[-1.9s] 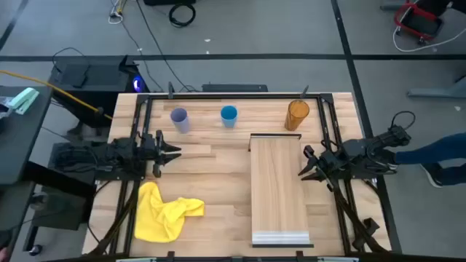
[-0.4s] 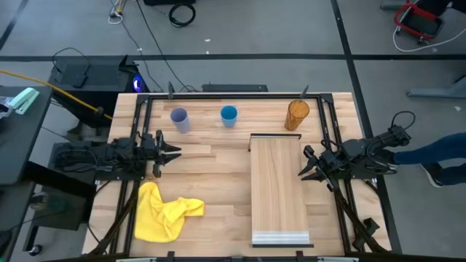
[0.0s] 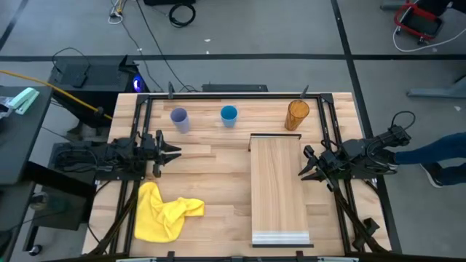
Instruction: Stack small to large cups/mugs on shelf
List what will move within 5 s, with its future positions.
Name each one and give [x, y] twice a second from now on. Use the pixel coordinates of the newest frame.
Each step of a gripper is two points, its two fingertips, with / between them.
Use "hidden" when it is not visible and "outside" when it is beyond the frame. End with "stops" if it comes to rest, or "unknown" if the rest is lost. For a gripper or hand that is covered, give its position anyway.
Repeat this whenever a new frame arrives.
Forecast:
robot's left gripper: [181, 149]/[181, 153] [178, 144]/[177, 147] [163, 129]/[161, 132] [160, 119]/[158, 122] [160, 119]/[158, 121] [160, 119]/[158, 121] [160, 118]/[158, 121] [160, 118]/[158, 121] [163, 120]/[161, 122] [165, 121]/[164, 124] [166, 122]/[165, 125]
robot's right gripper: [301, 179]/[298, 175] [300, 179]/[298, 175] [305, 175]/[302, 170] [333, 156]/[329, 151] [358, 141]/[354, 136] [345, 96]/[342, 94] [333, 73]/[335, 71] [309, 60]/[313, 59] [260, 62]/[262, 62] [240, 86]/[243, 85] [237, 103]/[240, 102]

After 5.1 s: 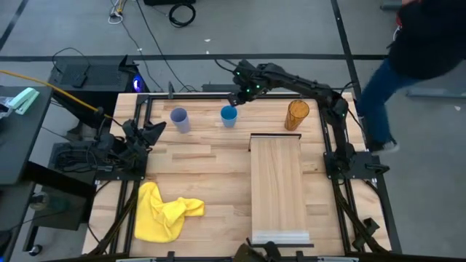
blue plastic cup: [229, 116] [229, 116] [229, 116] [229, 116] [229, 117] [229, 117] [226, 118] [224, 119] [216, 115] [238, 134] [268, 162]
robot's right gripper: [236, 103]/[240, 102] [234, 108]/[238, 107] [235, 110]/[239, 110] [233, 114]/[237, 114] [234, 114]/[239, 114] [233, 117]/[238, 117] [234, 115]/[238, 115] [236, 115]/[236, 115] [221, 109]/[221, 109] [251, 93]/[251, 93] [297, 119]/[297, 119]

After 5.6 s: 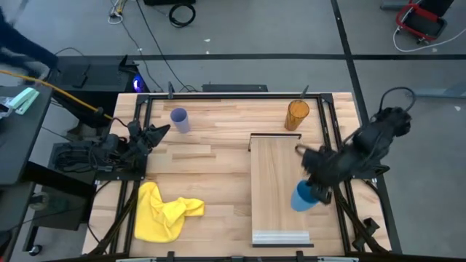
blue plastic cup: [305, 196] [294, 211] [289, 218] stops
robot's left gripper: [170, 125]/[170, 127] [173, 127]/[173, 129] [174, 128]/[173, 129] [174, 128]/[173, 129] [174, 128]/[173, 129] [170, 123]/[169, 124] [135, 100]/[134, 102] [139, 92]/[142, 93] [141, 102]/[145, 102] [162, 100]/[167, 101] [171, 110]/[177, 110]
robot's right gripper: [307, 185]/[307, 185] [292, 199]/[292, 199] [287, 207]/[287, 207] [285, 211]/[285, 210] [286, 212]/[286, 207] [290, 204]/[290, 197] [289, 168]/[290, 162] [287, 158]/[288, 152] [285, 153]/[287, 147] [286, 157]/[288, 151] [286, 158]/[288, 152]

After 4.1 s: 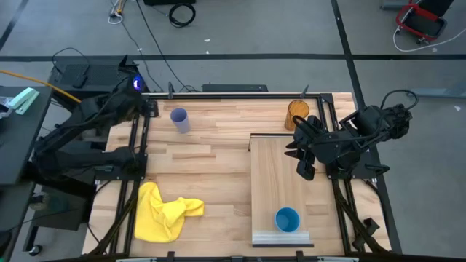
purple plastic cup: [180, 120] [180, 120] [180, 120] [180, 120] [180, 120] [186, 119] [197, 117] [208, 116] [231, 137] [243, 155] [236, 164]
robot's left gripper: [144, 103]/[149, 103] [164, 103]/[169, 103] [170, 109]/[176, 110] [167, 111]/[173, 112] [171, 115]/[176, 116] [172, 115]/[175, 116] [179, 115]/[179, 115] [199, 109]/[199, 109] [220, 131]/[220, 131] [237, 145]/[237, 145] [222, 149]/[222, 149]

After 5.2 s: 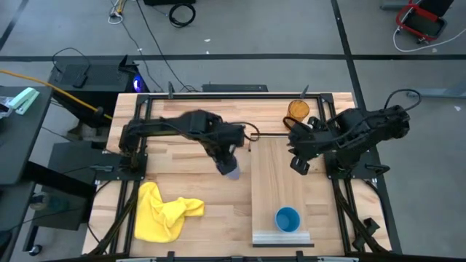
robot's left gripper: [223, 156]/[223, 156] [224, 167]/[224, 167] [223, 167]/[223, 167] [223, 166]/[225, 169] [217, 155]/[219, 158] [197, 129]/[200, 132] [186, 106]/[188, 108] [182, 97]/[185, 99] [180, 94]/[184, 96] stops
robot's right gripper: [289, 152]/[291, 146] [282, 148]/[284, 143] [282, 148]/[284, 143] [282, 148]/[284, 143] [272, 146]/[274, 141] [247, 152]/[248, 148] [238, 161]/[239, 156] [231, 167]/[232, 163] [232, 170]/[233, 165] [232, 171]/[233, 166] [233, 166]/[233, 164]

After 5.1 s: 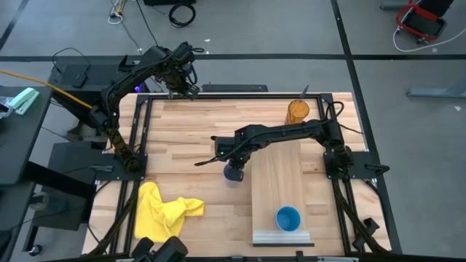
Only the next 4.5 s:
purple plastic cup: [232, 175] [233, 172] [251, 161] [272, 167] [284, 176] [286, 178] stops
robot's right gripper: [233, 165]/[234, 165] [234, 161]/[234, 161] [253, 144]/[253, 144] [280, 153]/[280, 153] [291, 163]/[291, 163] [292, 165]/[292, 165] [292, 169]/[293, 166] [294, 168]/[295, 163] [296, 127]/[300, 124] [311, 91]/[316, 90]

